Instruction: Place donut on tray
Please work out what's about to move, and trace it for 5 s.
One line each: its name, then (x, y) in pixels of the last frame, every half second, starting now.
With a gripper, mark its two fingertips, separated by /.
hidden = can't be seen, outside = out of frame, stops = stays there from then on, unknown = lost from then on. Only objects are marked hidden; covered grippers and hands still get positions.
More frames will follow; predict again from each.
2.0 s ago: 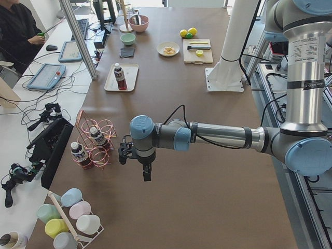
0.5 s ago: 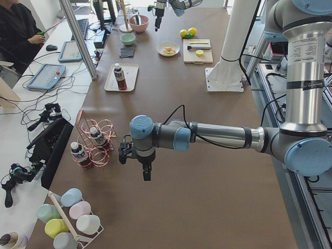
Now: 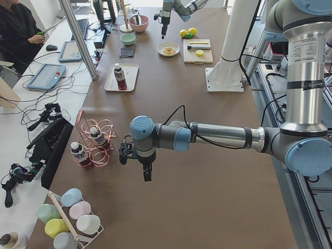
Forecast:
cream round plate: (168, 49) (168, 49) (168, 49) (168, 49) (168, 47) (165, 45) (153, 41) (142, 39) (129, 47) (126, 56) (124, 64)
golden twisted donut: (169, 50) (169, 50) (169, 50) (169, 50) (169, 49) (166, 47) (154, 43) (143, 41) (129, 49) (126, 58) (124, 67)
right gripper: (162, 39)/(164, 35) (165, 42)/(167, 38) (168, 45)/(170, 41) (169, 46)/(170, 42) (169, 42)/(170, 40) (166, 39)/(167, 37) (156, 36)/(157, 34) (146, 34)/(147, 33) (135, 42)/(136, 40) (132, 50)/(133, 49) (131, 59)/(132, 58)

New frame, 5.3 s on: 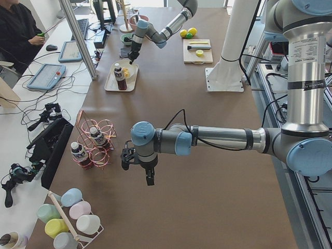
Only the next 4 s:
right gripper: (130, 64)/(132, 63) (128, 63)/(132, 62) (126, 59)/(132, 58) (125, 48)/(132, 47) (133, 35)/(139, 33) (153, 21)/(154, 18) (162, 11)/(162, 9) outside outside

